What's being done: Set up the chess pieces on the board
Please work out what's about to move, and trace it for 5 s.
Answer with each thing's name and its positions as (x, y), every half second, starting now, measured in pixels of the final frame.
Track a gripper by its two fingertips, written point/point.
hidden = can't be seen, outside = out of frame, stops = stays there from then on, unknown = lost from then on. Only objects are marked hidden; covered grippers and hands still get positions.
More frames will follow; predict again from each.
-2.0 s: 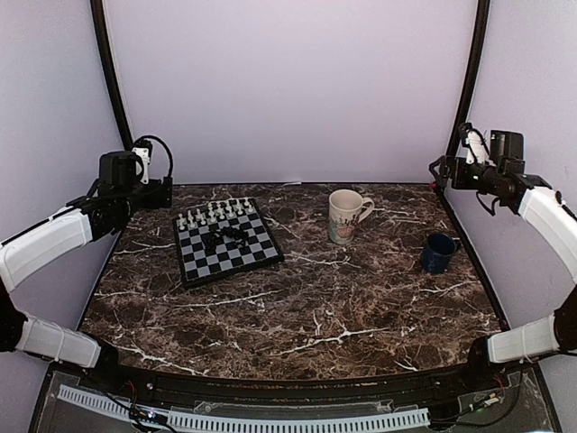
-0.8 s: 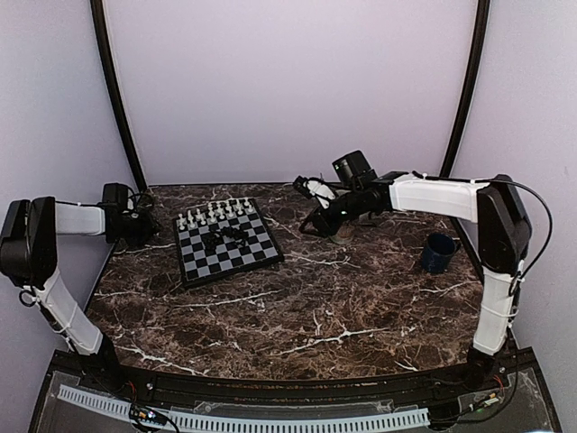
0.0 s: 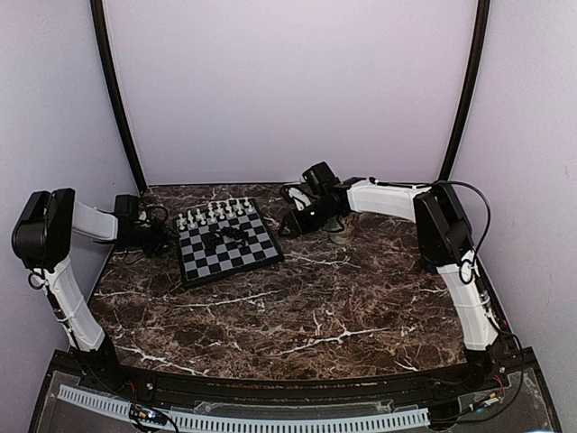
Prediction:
chessboard: (225, 241) (226, 241) (229, 240) (236, 246) (245, 262) (253, 276) (260, 289) stops
black chess piece: (242, 245) (244, 244) (246, 244) (253, 249) (262, 266) (269, 286) (276, 304) (269, 310) stops
black chess piece: (236, 236) (238, 236) (241, 236) (247, 241) (256, 258) (265, 274) (272, 288) (273, 289) (273, 289) (273, 289) hidden
black chess piece: (244, 240) (246, 240) (249, 239) (255, 244) (264, 261) (274, 277) (282, 291) stops
black chess pawn: (242, 234) (244, 234) (246, 233) (252, 238) (261, 254) (271, 270) (279, 284) (279, 285) (279, 285) (279, 285) hidden
robot's left gripper: (174, 244)/(180, 235) (178, 248)/(184, 240) (182, 247)/(187, 242) (186, 251)/(188, 249) (191, 264)/(194, 262) (200, 276)/(202, 275) (203, 289)/(206, 288) (200, 265)/(212, 263) (221, 258)/(230, 257) (255, 292)/(274, 294) (256, 299)/(275, 303)
robot's right gripper: (280, 235)/(291, 232) (278, 241)/(285, 241) (281, 244)/(283, 244) (287, 250)/(288, 250) (298, 270)/(299, 270) (311, 297)/(312, 297) (321, 307)/(322, 307) (344, 273)/(348, 270) (342, 264)/(344, 259) (341, 268)/(343, 263) (342, 270)/(343, 265)

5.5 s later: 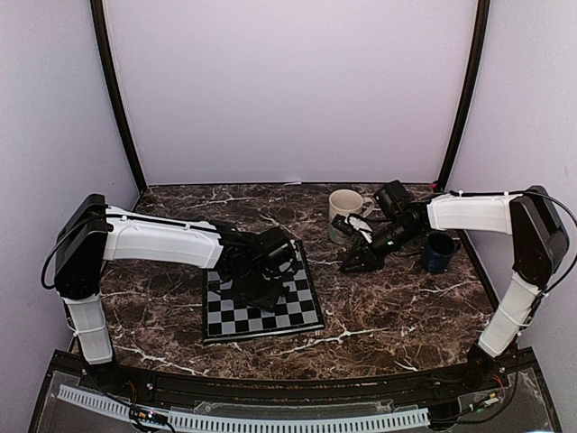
black chess piece: (269, 309) (268, 309) (265, 308) (264, 308) (262, 309) (262, 309) (266, 303) (278, 289) (283, 281) (285, 279) (290, 278)
robot's left gripper: (256, 302)/(274, 307) (256, 298)/(273, 308) (260, 295)/(272, 308) (259, 301)/(267, 312) (258, 305)/(264, 313) (260, 308)/(264, 313) (266, 300)/(271, 304) (274, 285)/(279, 287) (276, 280)/(281, 282) (276, 280)/(281, 282) (262, 276)/(275, 282)
robot's right gripper: (342, 270)/(344, 266) (342, 274)/(344, 269) (342, 276)/(343, 271) (342, 279)/(343, 275) (341, 281)/(342, 277) (340, 282)/(341, 278) (325, 245)/(327, 243) (295, 268)/(299, 268) (284, 271)/(288, 272) (281, 277)/(282, 277) (284, 278)/(285, 278)

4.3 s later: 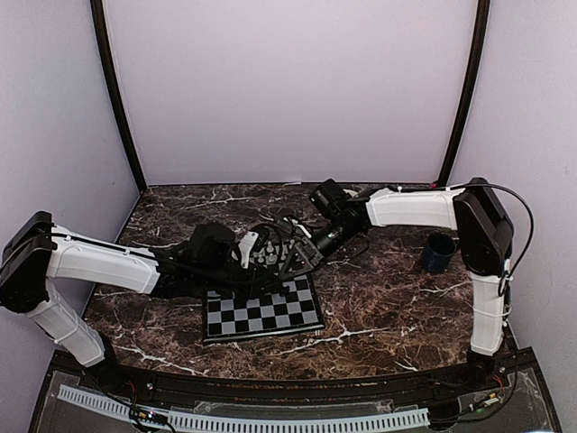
black chess piece: (283, 280) (288, 278) (294, 279) (287, 299) (282, 316) stops
robot's left gripper: (276, 280)/(281, 282) (272, 280)/(282, 284) (232, 243)/(248, 248) (208, 207)/(223, 208) (208, 213)/(222, 215) (208, 214)/(223, 215) (209, 213)/(223, 214) (209, 213)/(223, 214) (202, 214)/(228, 216) (194, 207)/(221, 211) (187, 212)/(217, 218)
robot's right gripper: (281, 278)/(283, 278) (280, 276)/(281, 277) (293, 280)/(294, 278) (286, 314)/(287, 311) (285, 315)/(286, 312) (285, 321)/(285, 318) (286, 324)/(287, 316) (287, 325)/(288, 316) (299, 328)/(299, 293) (332, 289)/(338, 253) (354, 243)/(374, 220)

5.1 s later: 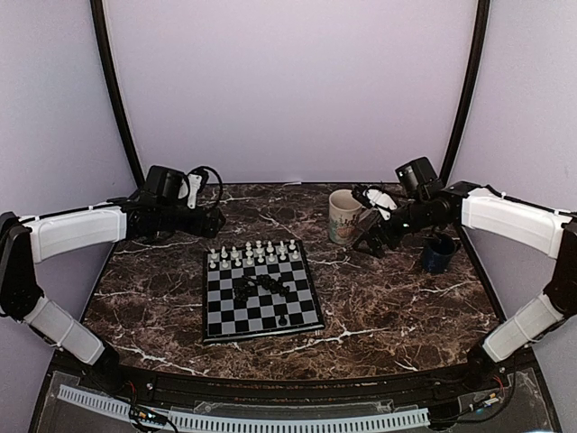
black chess piece: (273, 289) (273, 289) (273, 289) (273, 289) (273, 289) (273, 289) (271, 292) (266, 300) (258, 312) (247, 319) (241, 322)
robot's left gripper: (195, 213)/(225, 221) (240, 205)/(269, 226) (280, 242)/(285, 246) (277, 270)/(282, 274) (277, 280)/(282, 284) (273, 283)/(279, 288) (270, 288)/(275, 293) (268, 295)/(270, 297) (253, 311)/(255, 314) (252, 316)/(254, 319) (241, 322)/(242, 325)
robot's right gripper: (354, 247)/(372, 224) (369, 250)/(383, 231) (367, 253)/(380, 234) (366, 255)/(378, 237) (366, 257)/(377, 238) (365, 258)/(376, 240) (365, 260)/(376, 242) (365, 261)/(375, 243) stops

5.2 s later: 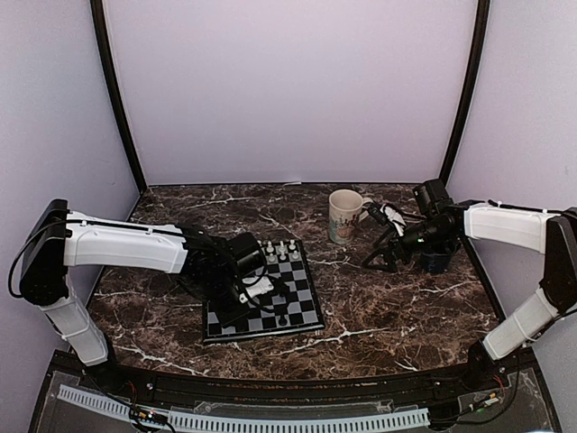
black chess piece: (283, 292) (283, 292) (283, 292) (283, 292) (283, 292) (283, 292) (283, 292) (285, 295) (303, 304) (309, 312) (309, 315)
robot's left gripper: (240, 320)/(242, 325) (238, 317)/(242, 325) (238, 315)/(245, 327) (222, 229)/(252, 245) (209, 196)/(238, 196) (200, 188)/(224, 186) (210, 193)/(228, 192) stops
robot's right gripper: (364, 264)/(375, 247) (364, 265)/(374, 248) (364, 262)/(375, 246) (331, 243)/(338, 225) (291, 268)/(297, 251) (283, 291)/(286, 275) (282, 293)/(283, 285) (281, 297)/(282, 292) (302, 304)/(302, 300) (311, 314)/(311, 311) (309, 316)/(310, 311)

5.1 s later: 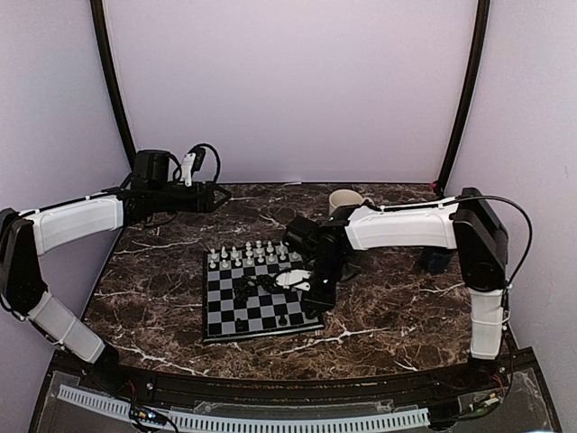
black chess pawn: (279, 285) (279, 285) (279, 285) (279, 285) (279, 285) (283, 281) (289, 283) (298, 293) (306, 303) stops
robot's left gripper: (214, 195)/(230, 195) (212, 198)/(230, 199) (211, 223)/(222, 223) (210, 241)/(221, 240) (206, 240)/(217, 238) (207, 240)/(218, 239) (208, 241)/(219, 240) (210, 245)/(221, 243) stops
robot's right gripper: (309, 317)/(310, 310) (299, 306)/(301, 293) (293, 282)/(297, 272) (281, 279)/(285, 269) (276, 280)/(280, 271) (282, 279)/(283, 277) (301, 276)/(302, 274) (303, 299)/(303, 296) (305, 305)/(306, 302) stops

